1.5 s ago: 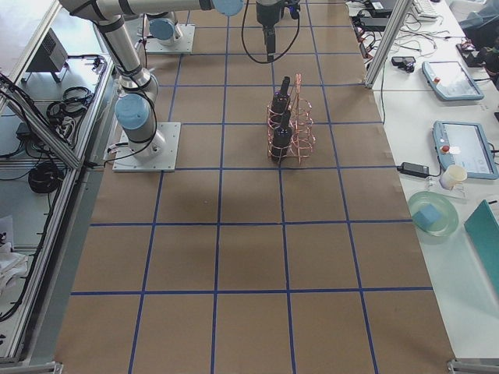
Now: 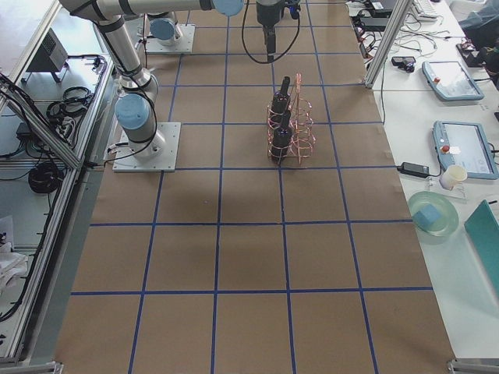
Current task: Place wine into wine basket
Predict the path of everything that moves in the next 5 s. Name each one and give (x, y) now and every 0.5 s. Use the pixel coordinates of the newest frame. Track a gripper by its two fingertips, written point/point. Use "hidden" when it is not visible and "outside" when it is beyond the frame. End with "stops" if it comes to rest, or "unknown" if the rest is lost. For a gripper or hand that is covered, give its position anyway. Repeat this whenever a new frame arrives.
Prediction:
robot's left gripper: outside outside outside outside outside outside outside outside outside outside outside/(269, 2)

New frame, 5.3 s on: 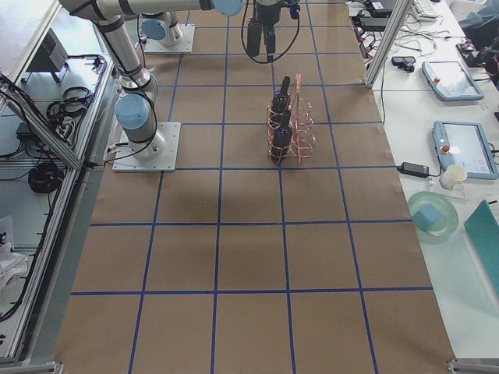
dark wine bottle: (254, 34) (243, 45) (241, 48) (240, 50) stops
robot's left gripper: (259, 11)/(258, 15) (248, 24)/(246, 27) (245, 29)/(244, 32) (244, 29)/(243, 34) (244, 30)/(243, 34) (249, 19)/(245, 30) outside outside stops
robot's right gripper: (267, 47)/(270, 62) (267, 47)/(270, 62) (267, 47)/(270, 62) (267, 47)/(269, 63) (266, 45)/(268, 61) (266, 45)/(268, 61) (267, 45)/(269, 60) (261, 44)/(263, 60) (256, 30)/(253, 45) (244, 10)/(240, 23) (239, 9)/(236, 21)

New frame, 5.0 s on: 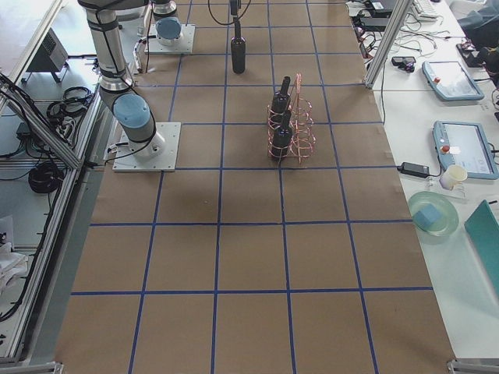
dark wine bottle: (239, 51) (239, 51) (239, 51) (239, 51) (239, 51) (239, 51) (243, 57) (247, 64) (254, 72) (274, 86) (283, 95)
robot's right gripper: (239, 9)/(236, 22) (236, 21)/(233, 32) (240, 24)/(238, 36) (239, 26)/(236, 37) (238, 29)/(236, 37) (238, 31)/(237, 35) (240, 25)/(240, 30) (243, 31)/(244, 35) (253, 48)/(256, 53) (274, 60)/(277, 65) (286, 74)/(288, 80)

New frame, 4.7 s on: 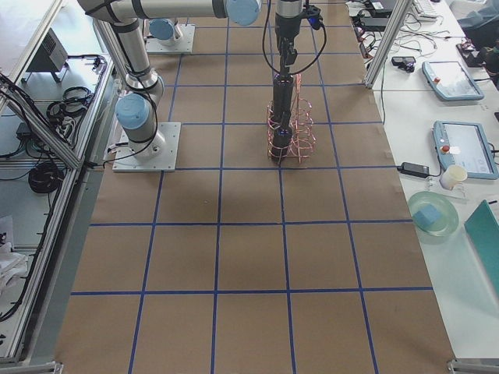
dark wine bottle: (283, 92) (283, 97) (284, 102) (284, 105) (284, 108) (283, 112) (283, 116) (283, 119) (283, 121) stops
robot's right gripper: (282, 68)/(285, 73) (286, 77)/(289, 83) (285, 80)/(287, 86) (284, 82)/(286, 88) (284, 85)/(286, 91) (284, 91)/(286, 96) (283, 95)/(285, 101) (282, 99)/(284, 104) (282, 101)/(284, 107) (282, 103)/(284, 109) (284, 85)/(289, 101)

